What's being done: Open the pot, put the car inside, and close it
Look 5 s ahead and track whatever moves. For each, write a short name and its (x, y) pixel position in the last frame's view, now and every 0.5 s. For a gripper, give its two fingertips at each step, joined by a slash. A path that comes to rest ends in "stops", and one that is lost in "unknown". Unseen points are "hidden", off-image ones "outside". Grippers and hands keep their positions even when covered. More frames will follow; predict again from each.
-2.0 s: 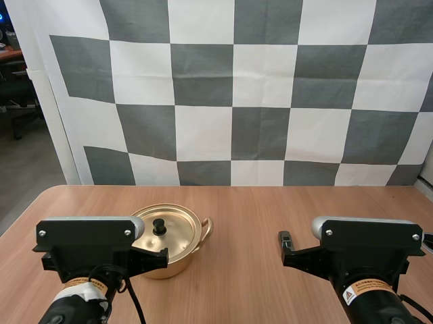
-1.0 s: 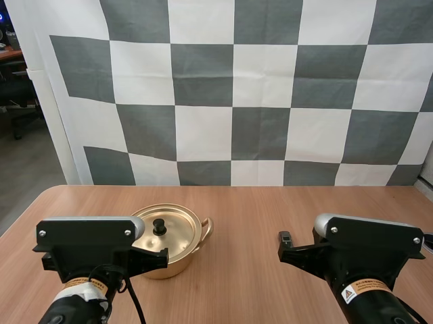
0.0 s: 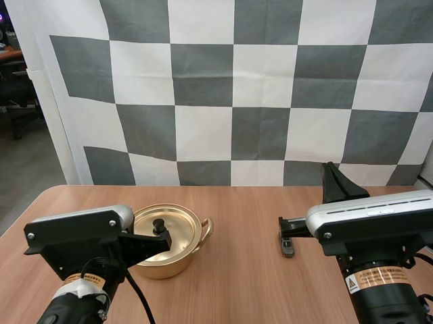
robot's left gripper: (129, 217)/(129, 217) (124, 208)/(124, 208) (93, 125)/(93, 125) (108, 94)/(108, 94) (122, 75)/(122, 75) (151, 198)/(151, 198) (146, 212)/(154, 214) (140, 201)/(175, 215) (136, 172)/(170, 183) (145, 206)/(177, 215) (146, 217)/(177, 225)
robot's right gripper: (328, 169)/(328, 169) (330, 169)/(330, 169) (349, 141)/(350, 141) (337, 116)/(337, 116) (328, 93)/(328, 93) (324, 122)/(325, 122) (323, 122)/(323, 122) (310, 120)/(310, 120) stops

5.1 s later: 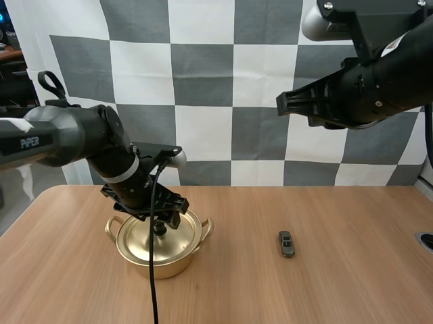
gold pot lid with black knob: (159, 234) (159, 234) (159, 234) (159, 234) (160, 231) (148, 178) (133, 112) (118, 47) (90, 42) (84, 40) (84, 39)
robot's left gripper: (146, 217)/(177, 225) (147, 220)/(176, 228) (151, 221)/(176, 227) (157, 222)/(169, 225) (158, 219)/(169, 222) (160, 196)/(172, 198) (148, 104)/(163, 107) (103, 24)/(128, 31) (64, 10)/(94, 21) stops
robot's right gripper: (312, 118)/(312, 118) (316, 113)/(316, 113) (315, 113)/(315, 113) (315, 113)/(315, 113) (315, 113)/(315, 113) (315, 113)/(315, 113) (325, 124)/(325, 124) (304, 176)/(304, 176) (288, 198)/(288, 198) (286, 206)/(286, 206) (288, 224)/(288, 224)

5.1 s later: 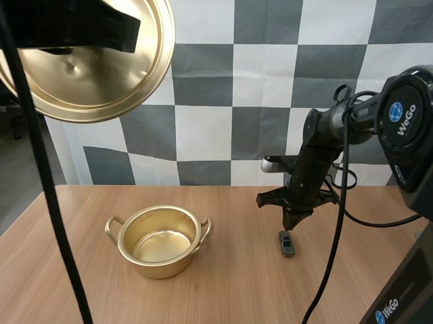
gold pot lid with black knob: (84, 39) (87, 39) (89, 39) (92, 39) (95, 39) (95, 39) (95, 39) (95, 39) (91, 38) (83, 37) (54, 35)
gray toy car: (286, 244) (286, 244) (286, 244) (286, 244) (286, 244) (286, 244) (288, 245) (290, 245) (276, 218) (251, 173) (218, 184)
robot's left gripper: (64, 10)/(94, 21) (67, 10)/(97, 20) (69, 10)/(98, 20) (75, 9)/(105, 19) (75, 9)/(105, 19) (76, 9)/(105, 19) (75, 9)/(105, 19) (75, 9)/(105, 19) (76, 9)/(105, 19) outside/(86, 12) outside
robot's right gripper: (288, 227)/(288, 227) (279, 234)/(308, 230) (277, 229)/(308, 226) (275, 229)/(303, 222) (271, 243)/(299, 238) (271, 240)/(298, 235) (271, 240)/(298, 235) (272, 252)/(298, 247) (276, 251)/(289, 249) (241, 170)/(253, 169) (203, 162)/(215, 159)

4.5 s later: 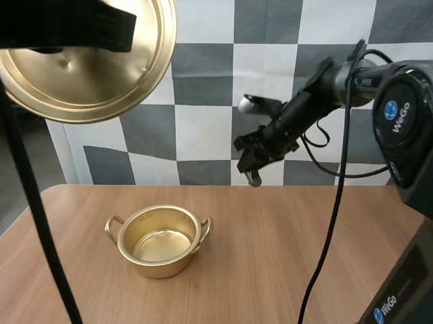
gold pot lid with black knob: (83, 37) (54, 35) (25, 33) (14, 40) (14, 53) (14, 63) (12, 63) (12, 63) (12, 63) (12, 63) (25, 86)
gray toy car: (251, 173) (218, 184) (185, 196) (170, 210) (167, 226) (165, 241) (165, 250) (163, 249) (161, 252) (158, 256) (158, 256)
robot's left gripper: outside/(86, 12) outside outside outside/(19, 38) outside/(20, 42) outside/(19, 43) outside/(14, 42) stops
robot's right gripper: (241, 170)/(253, 169) (203, 162)/(215, 159) (158, 185)/(169, 179) (160, 216)/(170, 210) (159, 235)/(169, 230) (153, 238)/(162, 233) (152, 249)/(161, 244) (149, 248)/(159, 244) (136, 236)/(152, 230) (129, 225)/(152, 219) (139, 217)/(161, 208)

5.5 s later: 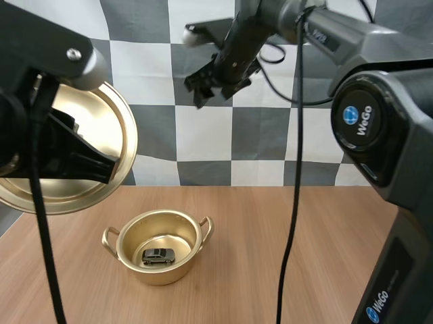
gold pot lid with black knob: (56, 142) (139, 175) (148, 206) (158, 218) (159, 227) (160, 237) stops
robot's left gripper: (50, 127)/(75, 137) (130, 160)/(146, 165) (146, 192)/(159, 196) (155, 205)/(167, 207) (157, 217)/(168, 219) (157, 224)/(169, 226) (157, 226)/(169, 228) (150, 220)/(174, 225) (149, 216)/(178, 224) (144, 175)/(175, 183) (131, 99)/(131, 99)
robot's right gripper: (206, 95)/(234, 87) outside outside outside outside outside outside outside outside outside outside

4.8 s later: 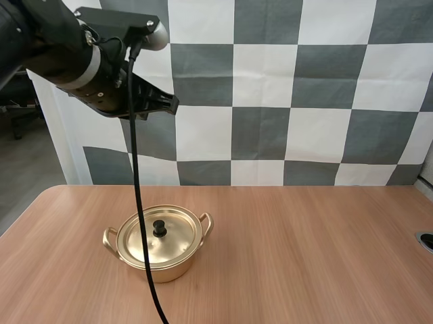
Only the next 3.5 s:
robot's left gripper: (143, 114)/(143, 114) (97, 88)/(97, 88) (67, 63)/(67, 63) (71, 97)/(71, 97) (107, 176)/(107, 176) (119, 211)/(119, 211) (121, 231)/(121, 231) (121, 228)/(121, 228)
robot's right gripper: outside outside (398, 16)/(399, 16) (388, 93)/(388, 93) (328, 172)/(328, 172) (327, 202)/(327, 202) (317, 206)/(317, 206) (326, 224)/(326, 224)

